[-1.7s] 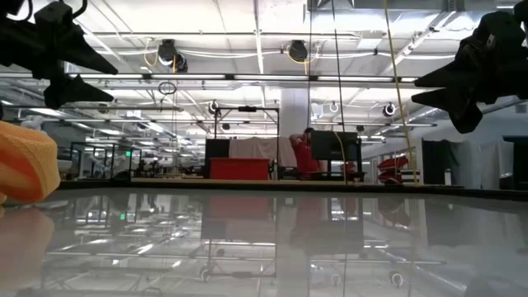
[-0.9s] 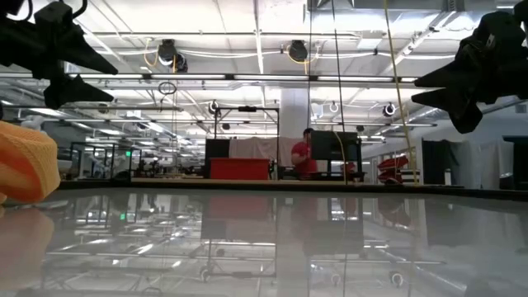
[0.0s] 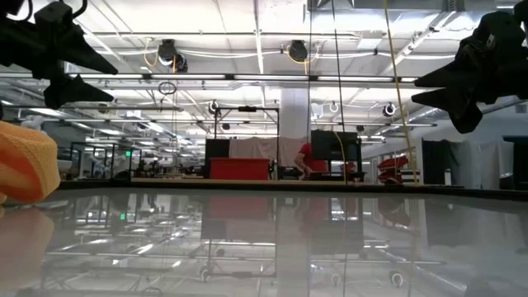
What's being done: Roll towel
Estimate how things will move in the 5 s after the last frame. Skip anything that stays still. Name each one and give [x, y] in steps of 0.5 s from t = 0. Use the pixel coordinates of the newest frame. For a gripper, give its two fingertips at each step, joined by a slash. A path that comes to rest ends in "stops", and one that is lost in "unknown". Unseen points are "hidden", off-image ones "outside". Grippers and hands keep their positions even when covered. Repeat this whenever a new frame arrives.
robot's left gripper: [114, 100]/[118, 75] [115, 99]/[118, 76] [116, 98]/[116, 77] [116, 98]/[116, 77] [118, 93]/[124, 62] [125, 90]/[128, 59] [127, 107]/[122, 72] [123, 111]/[108, 70] [104, 88]/[67, 39] [38, 116]/outside outside

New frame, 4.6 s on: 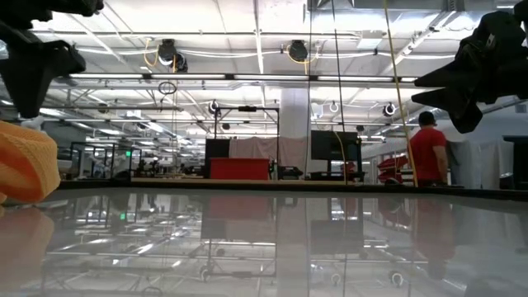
orange towel: [16, 163] [16, 166] [22, 160] [36, 140] [55, 125] [92, 131] [130, 138] [162, 137] [189, 132] [216, 122] [286, 113]
robot's left gripper: [29, 119]/outside outside outside outside [66, 60]/[64, 59] [115, 68]/[114, 68] [163, 69]/[162, 68] [205, 61]/[204, 61] [217, 59]/[216, 59] [237, 37]/[236, 37] outside

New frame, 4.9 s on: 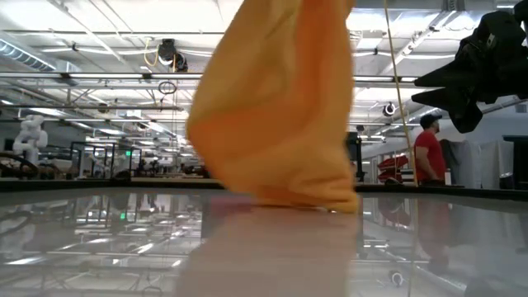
orange towel: [280, 109] [306, 131] [294, 146] [288, 161] [284, 164] [275, 167] [265, 169] [258, 172] [277, 150] [312, 104] [384, 161]
robot's left gripper: outside outside [300, 64]/[300, 64] [297, 98]/[297, 98] [288, 110]/[288, 110] [271, 122]/[271, 122] [256, 130]/[256, 130] [255, 131]/[256, 131] [249, 105]/[249, 105] [235, 17]/[232, 15] [220, 63]/[204, 53]
robot's right gripper: [415, 84]/[412, 97] [415, 84]/[412, 97] [417, 89]/[413, 103] [426, 107]/[417, 122] [412, 88]/[402, 105] [358, 74]/[352, 86] [331, 190]/[331, 189] [336, 217]/[336, 217] [367, 149]/[367, 149] [413, 1]/[413, 1] [425, 55]/[425, 55]

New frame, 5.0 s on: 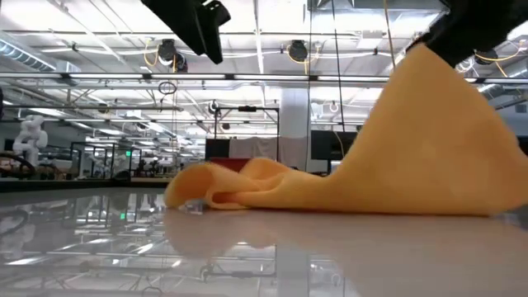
orange towel: [384, 161] [388, 185] [375, 190] [378, 189] [374, 190] [364, 176] [364, 147] [349, 148] [345, 146] stops
robot's left gripper: [220, 63]/[204, 53] [227, 131]/[207, 123] [222, 183]/[194, 180] [216, 189]/[183, 186] [224, 221]/[214, 225] [280, 81]/[280, 81] [304, 29]/[304, 29] [307, 25]/[307, 25] [309, 23]/[309, 23] [305, 27]/[305, 27] [299, 30]/[299, 30]
robot's right gripper: [425, 55]/[425, 55] [465, 123]/[465, 123] [446, 156]/[446, 156] [436, 157]/[436, 157] [434, 157]/[433, 157] [431, 140]/[429, 140] [445, 67]/[421, 84] [433, 98]/[398, 112] [319, 190]/[310, 184] [370, 167]/[369, 160] [376, 198]/[372, 192]

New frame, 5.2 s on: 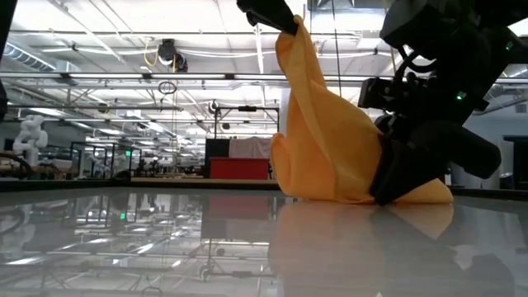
orange towel: [340, 145] [337, 144] [332, 146] [325, 116] [318, 86] [318, 75] [342, 80] [346, 65] [349, 79] [343, 96] [357, 166]
robot's left gripper: [299, 31]/[299, 31] [298, 29]/[298, 29] [289, 38]/[289, 38] [248, 66]/[248, 66] [243, 2]/[243, 2] [230, 9]/[230, 9] [227, 7]/[227, 7] outside outside [245, 18]/[245, 18] [204, 89]/[193, 86]
robot's right gripper: [376, 199]/[371, 193] [367, 203]/[364, 198] [369, 201]/[369, 201] [421, 69]/[421, 69] outside outside outside outside outside [414, 1]/[414, 1] outside

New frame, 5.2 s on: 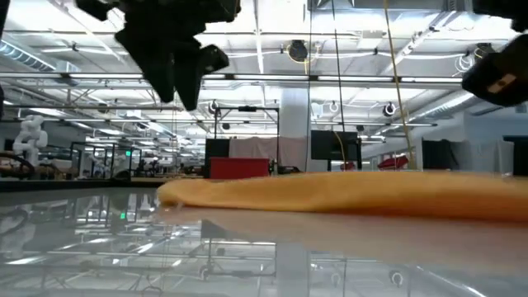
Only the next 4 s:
orange towel: [363, 194] [360, 197] [358, 200] [355, 203] [373, 184] [390, 166] [399, 152] [400, 145] [398, 144]
robot's left gripper: [189, 110]/[166, 102] [252, 111]/[250, 112] [263, 162]/[266, 162] [263, 200]/[265, 200] [270, 195]/[270, 195] [270, 111]/[270, 111] [281, 118]/[282, 119] [313, 151]/[317, 156] [314, 176]/[312, 177]
robot's right gripper: outside [442, 106]/[432, 113] [447, 157]/[447, 159] [455, 206]/[458, 206] [454, 206]/[454, 206] [417, 102]/[417, 102] [405, 50]/[405, 50] [410, 41]/[410, 41] [411, 41]/[411, 41]

